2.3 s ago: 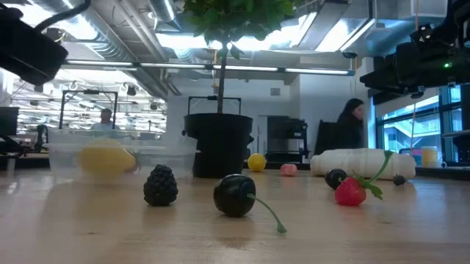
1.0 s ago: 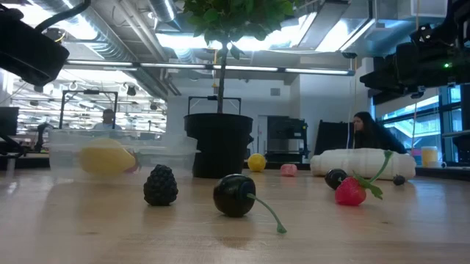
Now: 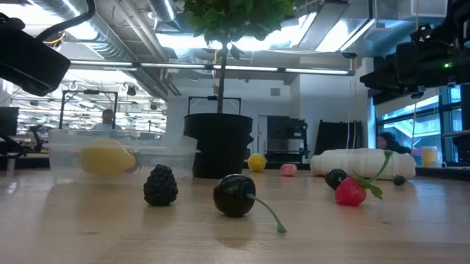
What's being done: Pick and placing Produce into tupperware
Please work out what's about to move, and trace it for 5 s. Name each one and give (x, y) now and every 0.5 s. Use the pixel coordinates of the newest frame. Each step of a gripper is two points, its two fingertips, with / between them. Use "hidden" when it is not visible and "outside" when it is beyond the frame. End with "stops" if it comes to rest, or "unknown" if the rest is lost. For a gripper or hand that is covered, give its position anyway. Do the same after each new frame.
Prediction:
red strawberry: hidden hidden hidden hidden (65, 131) (72, 119) (107, 117) (129, 125) (131, 132) (133, 136) (133, 136)
clear plastic container: (122, 156) (122, 156) (122, 156) (130, 156) (144, 157) (150, 157) stops
yellow lemon: (107, 158) (107, 158) (107, 158) (114, 158) (128, 158) stops
small tree in black pot: (224, 89) (224, 89) (224, 89) (229, 89) (236, 89) stops
robot's left gripper: outside outside outside outside (82, 137)/(84, 138) (75, 131)/(76, 130) (125, 117)/(128, 117) (136, 137)/(141, 138) stops

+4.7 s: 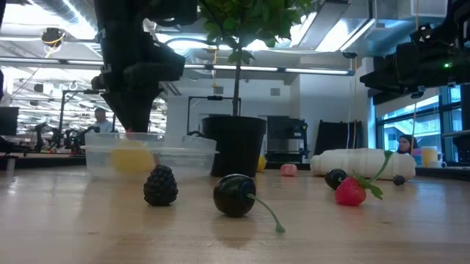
red strawberry: (133, 136) (124, 144) (104, 164) stops
robot's left gripper: (137, 137)/(143, 139) (137, 137)/(142, 139) (134, 136)/(145, 140) (84, 111)/(85, 108) outside outside outside outside outside outside outside

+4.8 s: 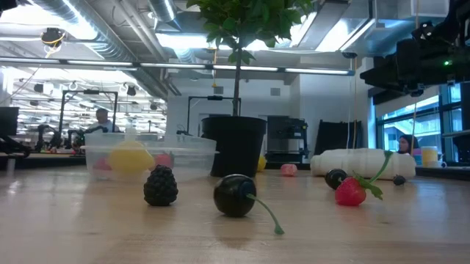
robot's left gripper: outside outside outside outside outside outside outside outside outside (81, 104)/(83, 99) (135, 118)/(140, 114)

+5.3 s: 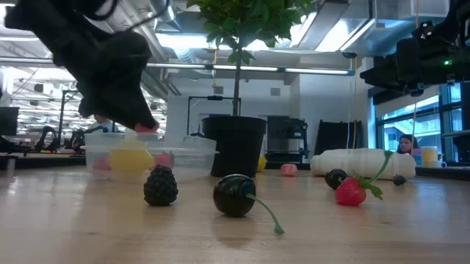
red strawberry: (147, 126) (148, 131) (136, 136) (128, 141) (126, 144) (126, 144) hidden hidden hidden hidden hidden
robot's left gripper: (149, 132)/(154, 127) (152, 133)/(155, 130) (140, 121)/(144, 118) (129, 149)/(133, 148) (131, 149)/(136, 147) (129, 149)/(138, 146) (126, 139)/(135, 132) (149, 82)/(157, 77) (132, 96)/(145, 96) (135, 109)/(148, 109) (132, 129)/(146, 129)

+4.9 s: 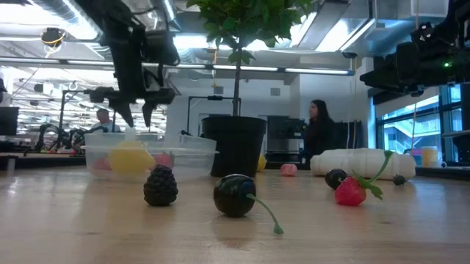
robot's left gripper: (133, 125)/(147, 126) (129, 133)/(143, 133) (127, 151)/(141, 151) (128, 158)/(142, 159) (129, 158)/(143, 158) (129, 158)/(143, 158) (127, 158)/(141, 159) (124, 167)/(138, 169) stops

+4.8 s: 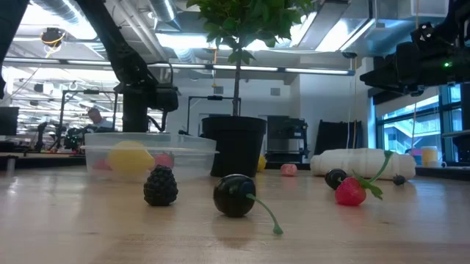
red strawberry: hidden hidden hidden hidden hidden hidden (143, 114) (152, 93) (159, 73) hidden hidden
robot's left gripper: (123, 166)/(137, 168) (126, 166)/(140, 167) (124, 167)/(138, 169) (125, 168)/(139, 169) (128, 168)/(137, 169) (130, 166)/(138, 168) (139, 135)/(147, 135) (153, 95)/(161, 91) (165, 69)/(171, 60) (158, 104)/(163, 97) (153, 147)/(159, 145)

